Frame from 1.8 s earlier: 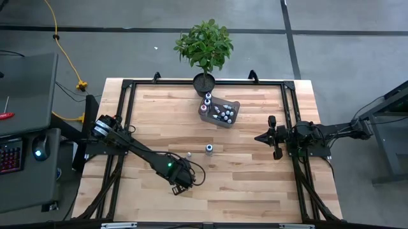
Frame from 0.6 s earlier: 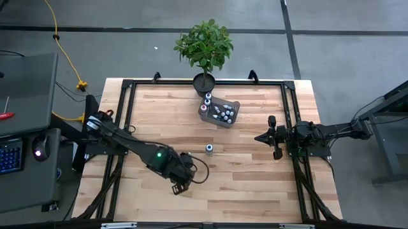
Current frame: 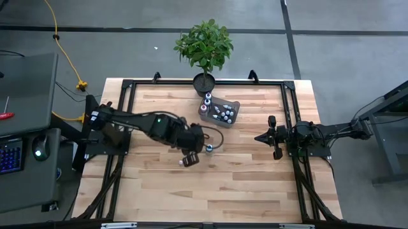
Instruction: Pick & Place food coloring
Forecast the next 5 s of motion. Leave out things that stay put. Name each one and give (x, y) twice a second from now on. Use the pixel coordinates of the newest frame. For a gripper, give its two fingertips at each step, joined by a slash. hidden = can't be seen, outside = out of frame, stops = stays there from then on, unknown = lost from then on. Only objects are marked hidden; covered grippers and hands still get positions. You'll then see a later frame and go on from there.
robot's left gripper: (194, 142)/(195, 145) (197, 122)/(197, 124) (209, 105)/(209, 107) (217, 97)/(217, 99) (218, 104)/(218, 106) (220, 110)/(219, 111) (220, 112)/(220, 113) (220, 114)/(220, 116) (221, 114)/(220, 117) (219, 110)/(218, 114) (226, 106)/(225, 110)

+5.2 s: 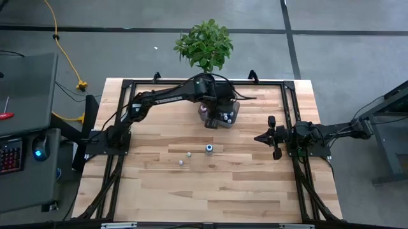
robot's left gripper: (222, 112)/(221, 116) (203, 133)/(201, 137) (182, 144)/(180, 148) (169, 151)/(169, 155) (175, 156)/(177, 160) (180, 158)/(182, 162) (180, 158)/(184, 166) (179, 159)/(184, 167) (180, 160)/(184, 166) stops

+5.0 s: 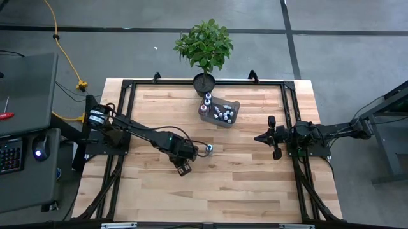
robot's left gripper: (181, 162)/(182, 164) (184, 159)/(185, 161) (186, 155)/(187, 158) (184, 146)/(184, 149) (189, 125)/(188, 127) (208, 112)/(207, 114) (217, 107)/(216, 109) (222, 108)/(222, 110) (225, 107)/(224, 109) (222, 113)/(222, 115) (222, 115)/(222, 117)

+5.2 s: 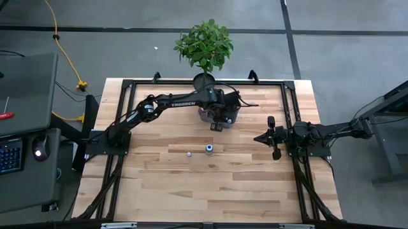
robot's left gripper: (223, 117)/(223, 119) (222, 119)/(222, 121) (223, 119)/(222, 122) (223, 118)/(222, 122) (224, 112)/(223, 116) (206, 117)/(206, 121) (194, 135)/(194, 140) (190, 148)/(190, 152) (187, 150)/(188, 154) (188, 147)/(189, 157) (189, 150)/(188, 159)

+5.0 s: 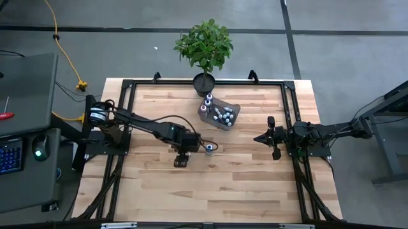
robot's left gripper: (189, 150)/(188, 159) (190, 150)/(188, 158) (191, 152)/(190, 157) (191, 152)/(189, 158) (191, 152)/(190, 157) (190, 153)/(190, 156) (190, 153)/(190, 156) (197, 131)/(197, 134) (205, 111)/(204, 114) (209, 105)/(209, 108) (222, 107)/(222, 109)

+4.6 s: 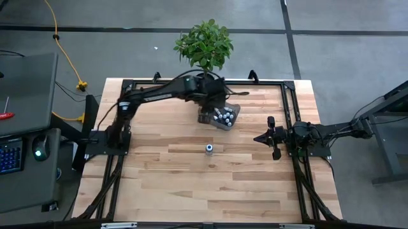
robot's left gripper: (213, 104)/(213, 107) (223, 109)/(223, 111) (225, 116)/(225, 118) (223, 119)/(223, 122) (224, 121)/(223, 123) (224, 121)/(223, 124) (223, 119)/(222, 124) (225, 117)/(224, 122) (218, 115)/(217, 122) (205, 120)/(202, 130) (206, 140)/(200, 148)

